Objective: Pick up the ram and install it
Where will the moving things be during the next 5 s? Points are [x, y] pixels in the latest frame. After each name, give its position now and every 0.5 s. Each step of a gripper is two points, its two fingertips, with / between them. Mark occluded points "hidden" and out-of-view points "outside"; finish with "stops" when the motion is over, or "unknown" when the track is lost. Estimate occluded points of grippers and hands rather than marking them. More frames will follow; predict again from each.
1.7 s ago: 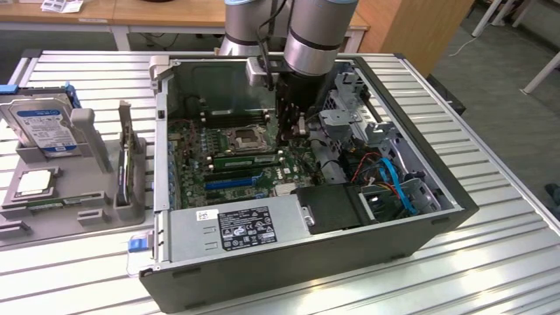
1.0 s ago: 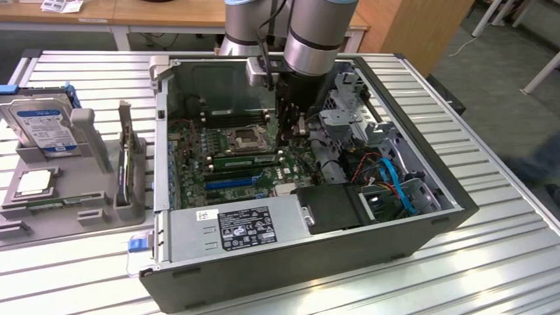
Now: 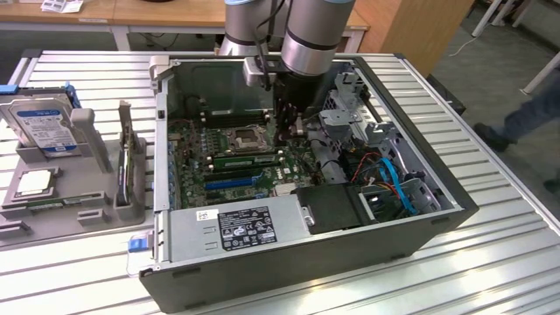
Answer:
gripper: [278, 145]/[278, 145] [273, 145]/[273, 145] [268, 146]/[268, 146] [263, 146]/[263, 146] [256, 147]/[256, 147] [251, 147]/[251, 147] [245, 148]/[245, 148] [240, 148]/[240, 148] [237, 148]/[237, 148] [233, 149]/[233, 149] [230, 149]/[230, 149]

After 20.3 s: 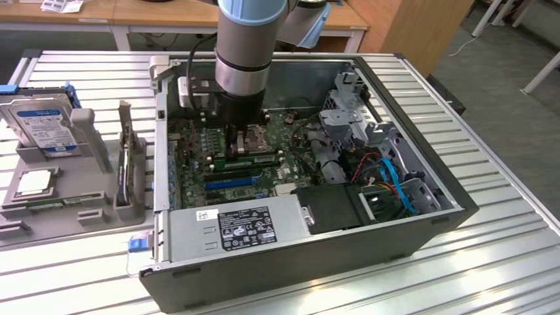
gripper: [229, 160]/[229, 160] [229, 160]/[229, 160] [229, 160]/[229, 160] [229, 159]/[229, 159] [230, 156]/[230, 156] [230, 151]/[230, 152] [230, 146]/[230, 146] [230, 140]/[230, 140] [231, 134]/[231, 134] [231, 126]/[231, 126] [232, 115]/[232, 116]

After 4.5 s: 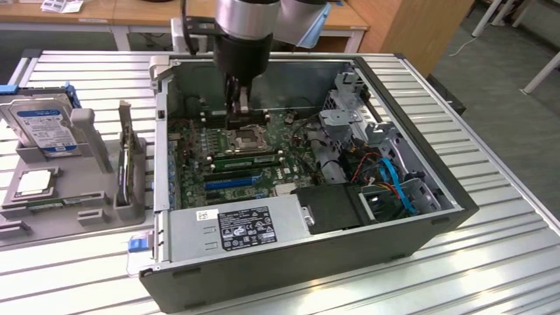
gripper: [231, 126]/[231, 126] [232, 115]/[232, 116] [232, 110]/[232, 110] [232, 110]/[232, 110] [235, 109]/[235, 110] [246, 109]/[246, 109] [256, 108]/[256, 109] [261, 108]/[261, 108] stops

